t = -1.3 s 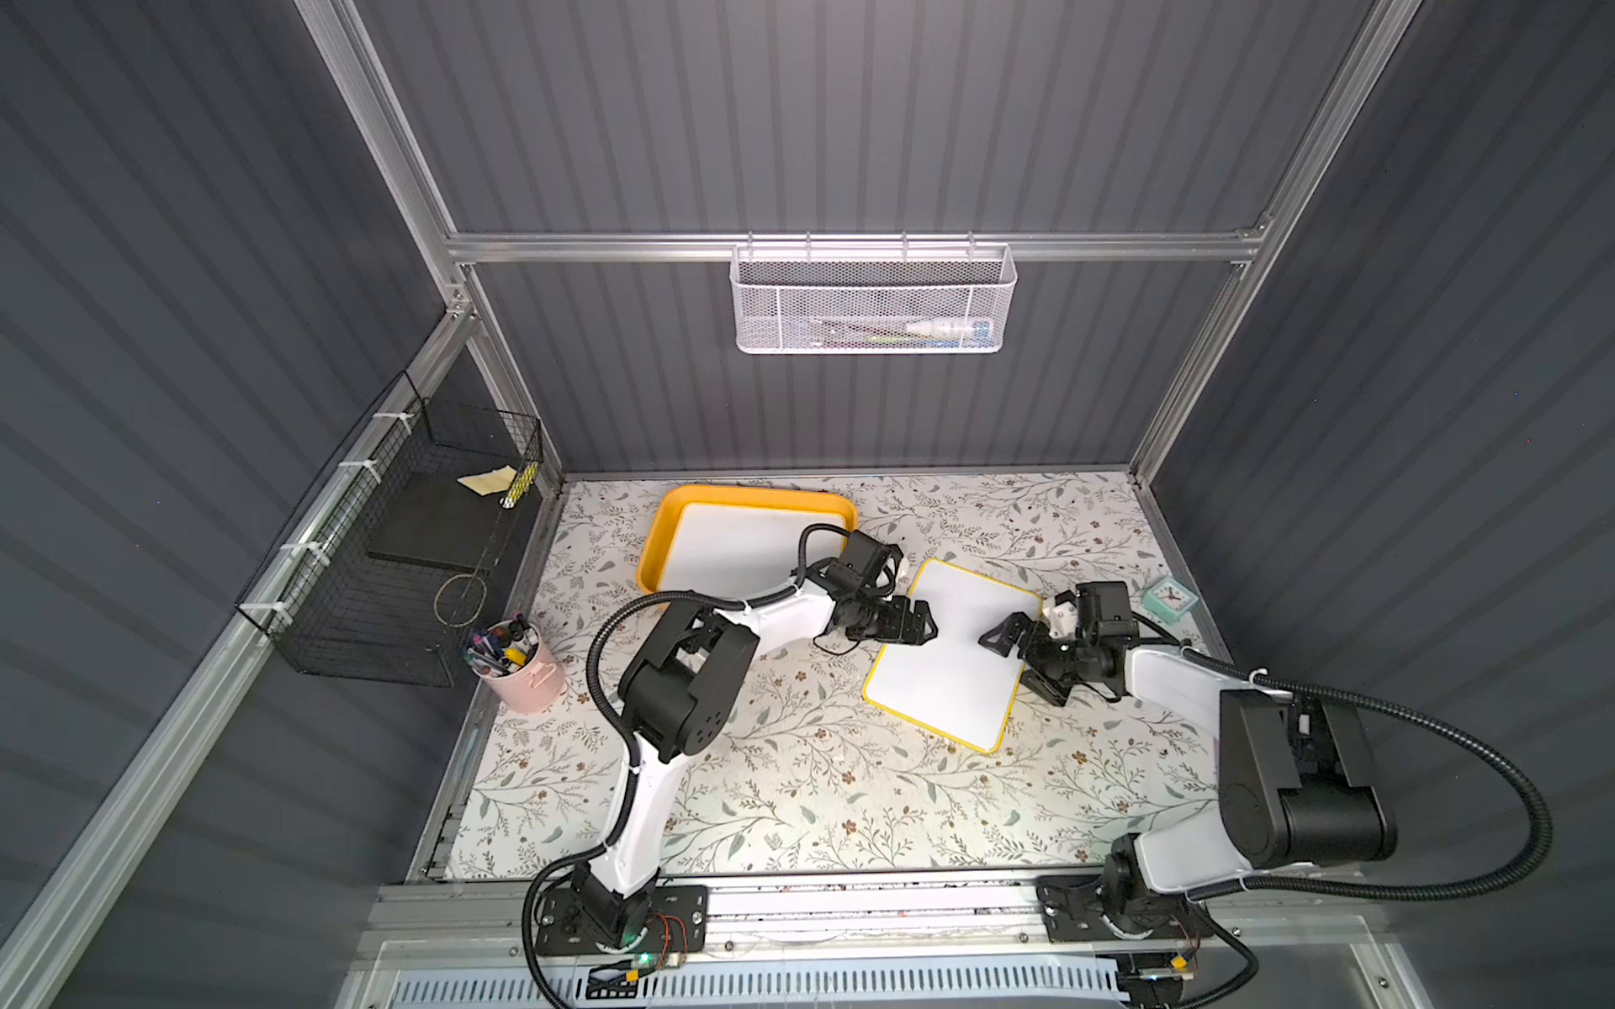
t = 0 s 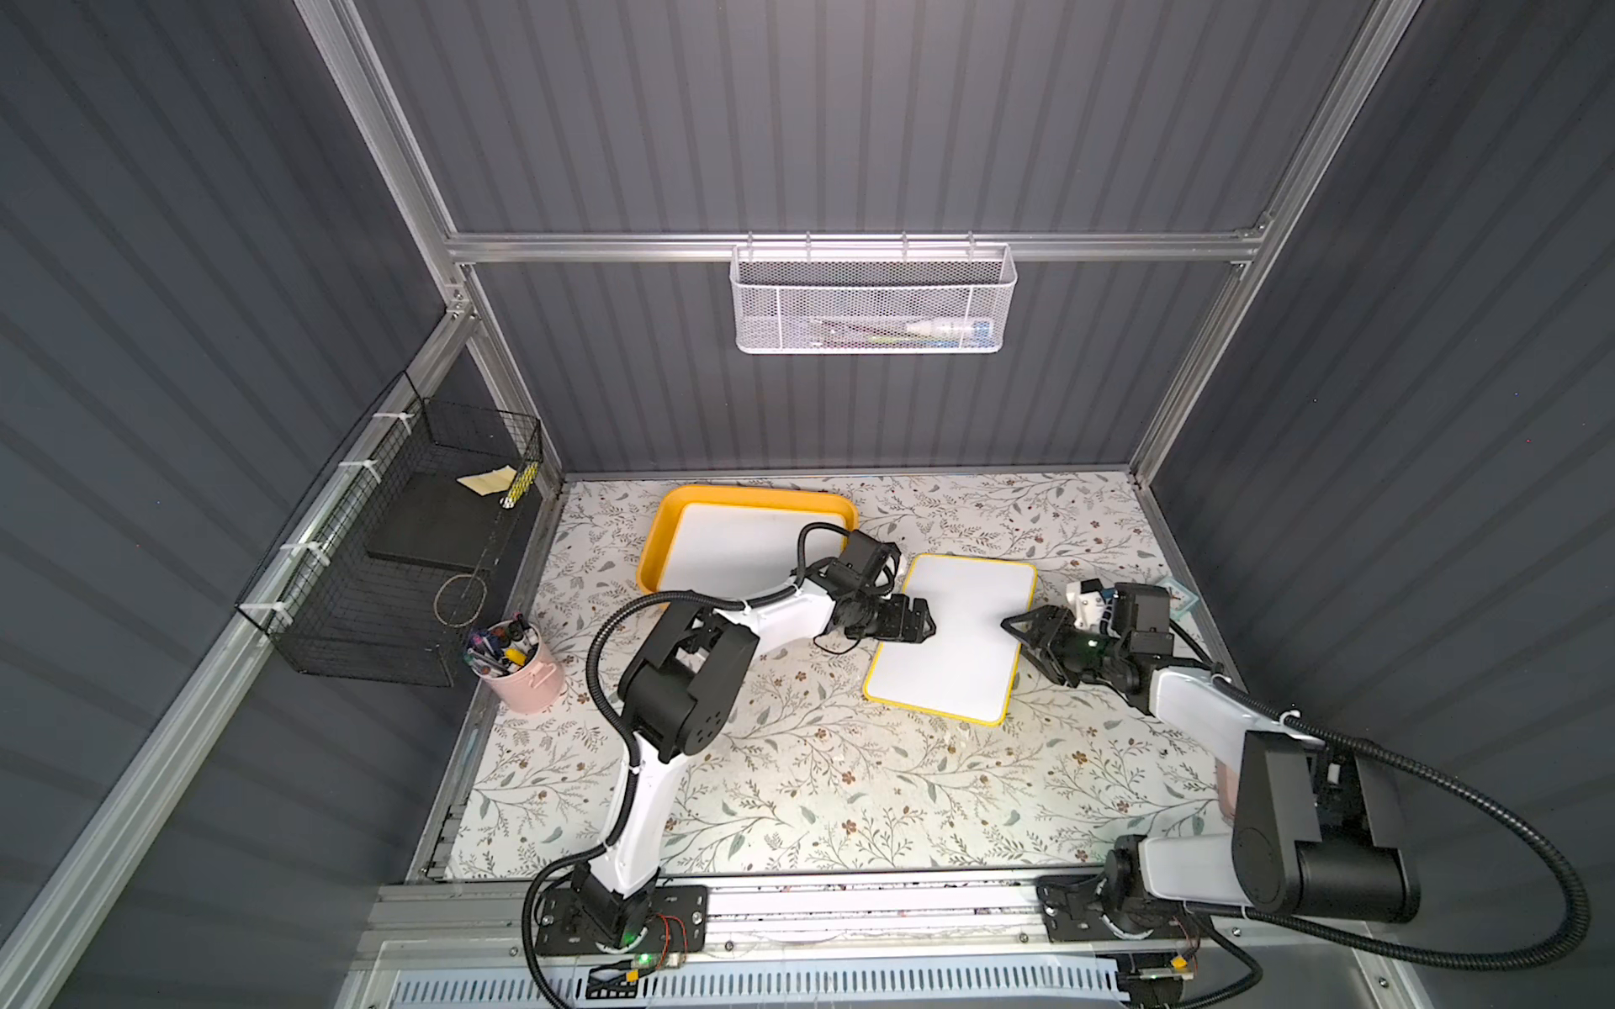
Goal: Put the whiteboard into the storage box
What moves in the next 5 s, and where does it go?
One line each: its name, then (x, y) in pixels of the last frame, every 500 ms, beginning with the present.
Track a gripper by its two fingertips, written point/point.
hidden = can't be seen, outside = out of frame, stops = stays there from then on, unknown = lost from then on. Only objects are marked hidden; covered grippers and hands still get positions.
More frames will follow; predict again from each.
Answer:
yellow-framed whiteboard: (954, 636) (957, 632) (961, 629) (955, 612) (946, 593) (940, 585) (911, 588) (835, 564) (757, 546) (712, 555) (736, 547)
robot's left gripper: (889, 631)/(935, 633) (895, 636)/(941, 637) (875, 642)/(920, 638) (870, 602)/(906, 593) (881, 592)/(900, 582) (890, 563)/(891, 562) (856, 571)/(856, 570) (783, 549)/(784, 547) (725, 548)/(726, 546) (684, 565)/(685, 562) (716, 553)/(716, 550)
robot's right gripper: (1002, 621)/(1016, 641) (999, 626)/(1002, 631) (1008, 633)/(1009, 635) (1008, 608)/(1009, 609) (1003, 599)/(1003, 600) (1003, 600)/(1002, 601) (997, 600)/(1001, 609) (997, 605)/(1004, 615) (997, 609)/(1004, 618) (985, 620)/(994, 629) (972, 630)/(983, 638)

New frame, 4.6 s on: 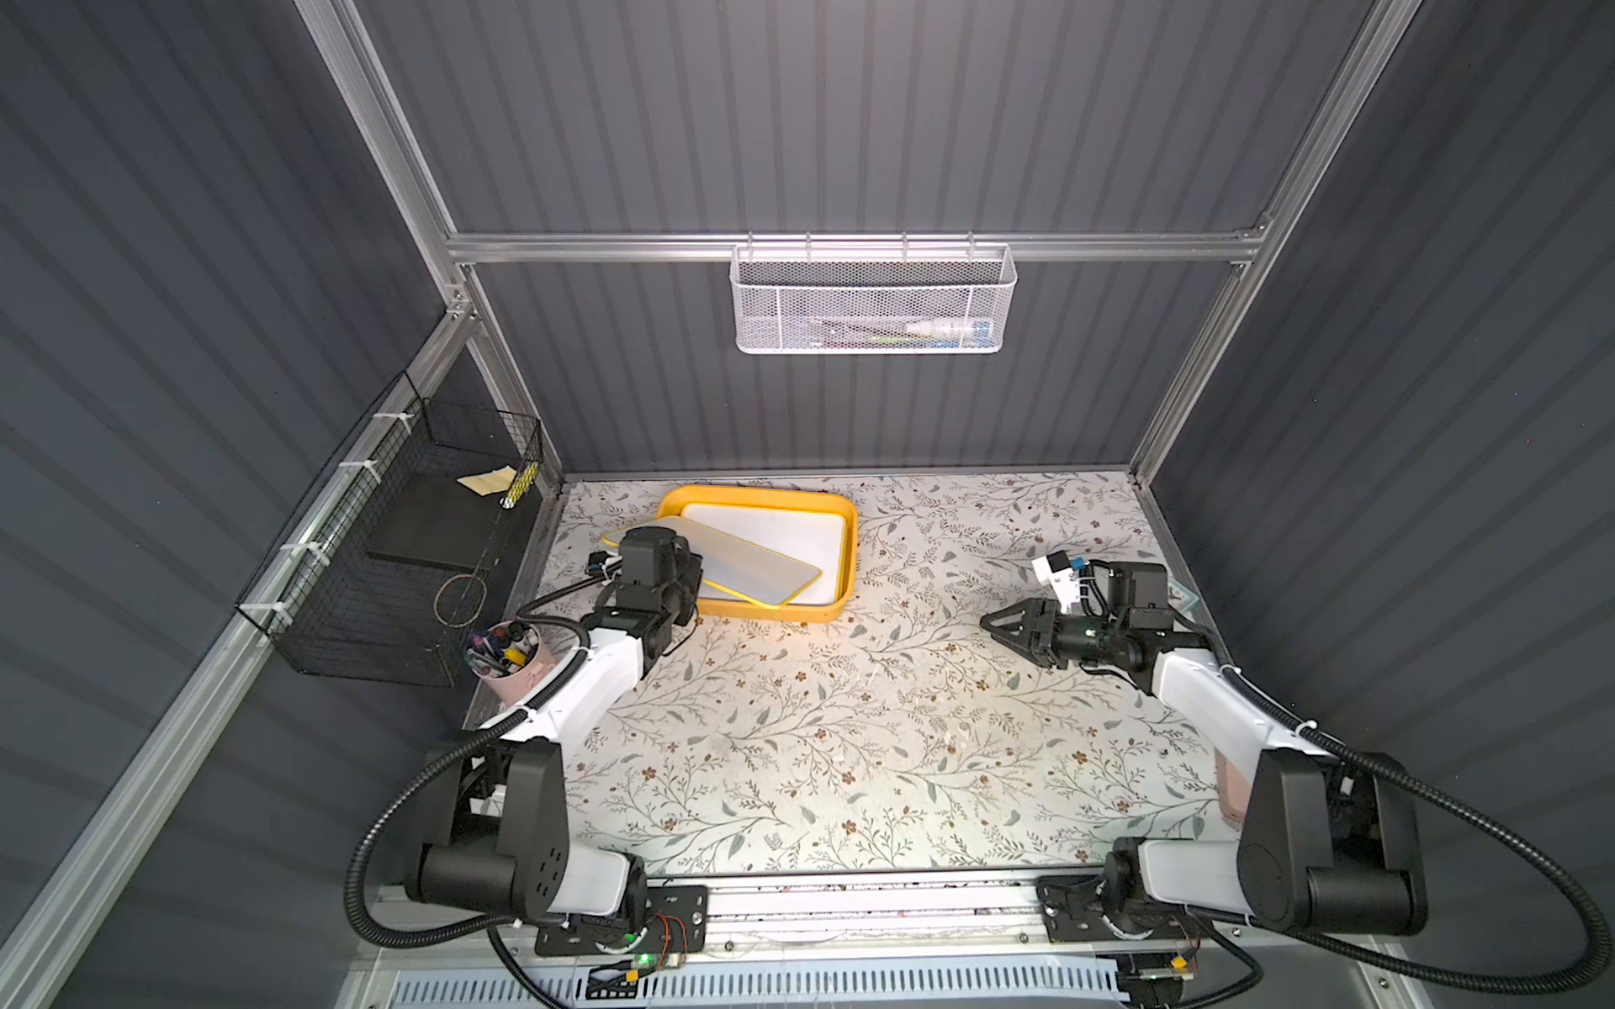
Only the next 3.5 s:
yellow-framed whiteboard: (714, 557) (742, 545) (749, 548) stops
robot's left gripper: (688, 565)/(689, 563) (721, 550)/(721, 547) (734, 548)/(734, 545) (733, 594)/(740, 556) (710, 598)/(751, 556) (637, 609)/(703, 592) (597, 629)/(663, 616) (603, 628)/(664, 616)
robot's right gripper: (983, 622)/(992, 631) (971, 630)/(982, 638) (967, 632)/(978, 640) (963, 633)/(974, 642) (968, 629)/(983, 638) (1043, 586)/(1088, 599) (1077, 613)/(1138, 633) (1071, 607)/(1133, 622)

